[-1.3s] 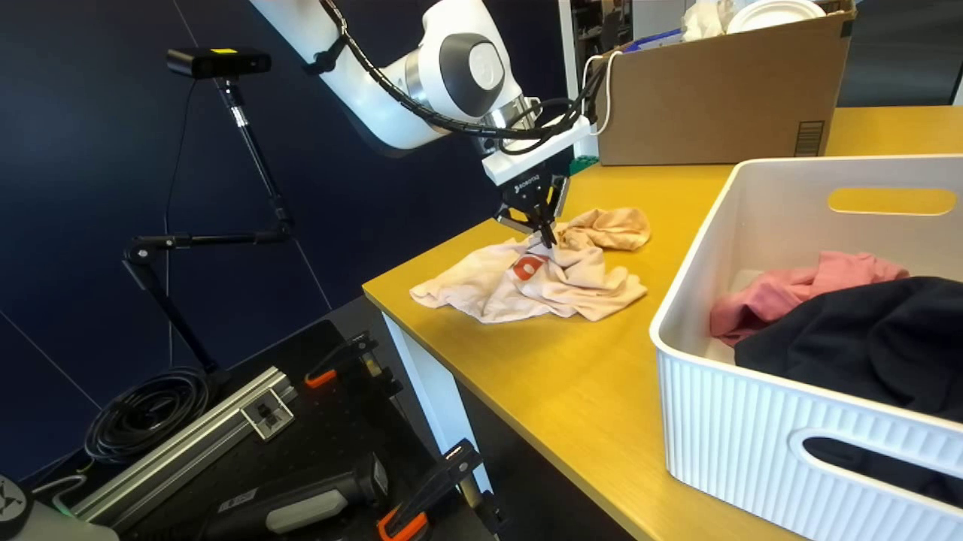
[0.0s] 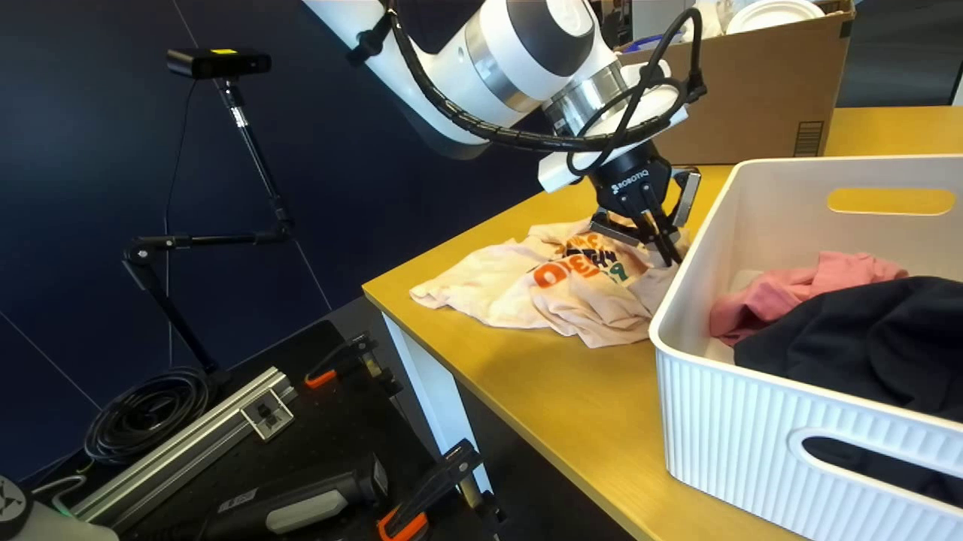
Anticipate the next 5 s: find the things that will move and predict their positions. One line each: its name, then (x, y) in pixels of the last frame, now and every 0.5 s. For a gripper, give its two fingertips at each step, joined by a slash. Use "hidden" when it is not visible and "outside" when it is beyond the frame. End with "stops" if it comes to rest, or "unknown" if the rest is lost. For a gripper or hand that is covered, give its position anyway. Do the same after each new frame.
gripper: (676, 261)/(674, 262) (693, 281)/(683, 284) (644, 256)/(601, 271) (574, 263)/(518, 273) (564, 267)/(509, 275) (531, 296)/(480, 296) (566, 312)/(505, 311) (608, 332)/(544, 327) (637, 346)/(570, 339) (643, 326)/(580, 322) (649, 335)/(587, 330)

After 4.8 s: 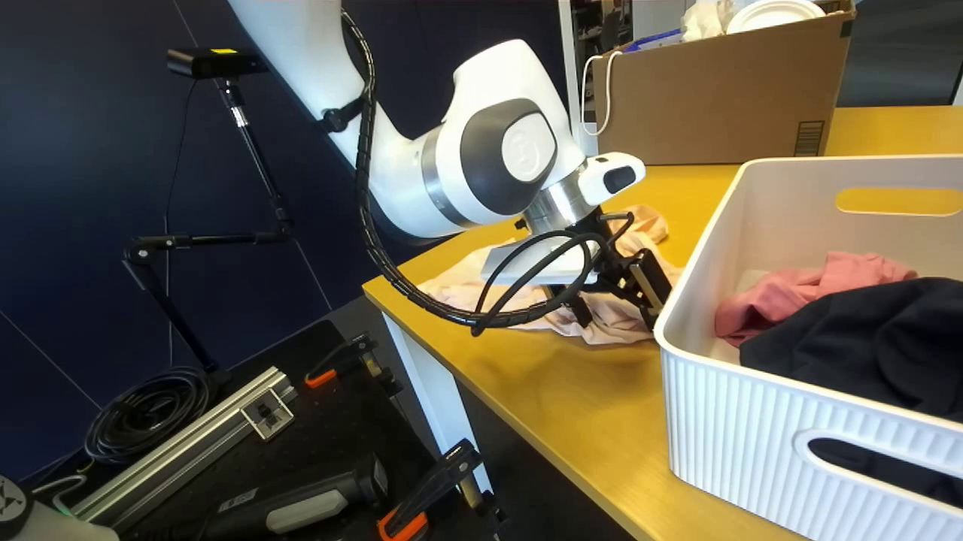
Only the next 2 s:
gripper: (651, 327)/(588, 323) (631, 350)/(570, 345) (611, 358)/(553, 353) (594, 347)/(538, 348) (595, 316)/(525, 332)

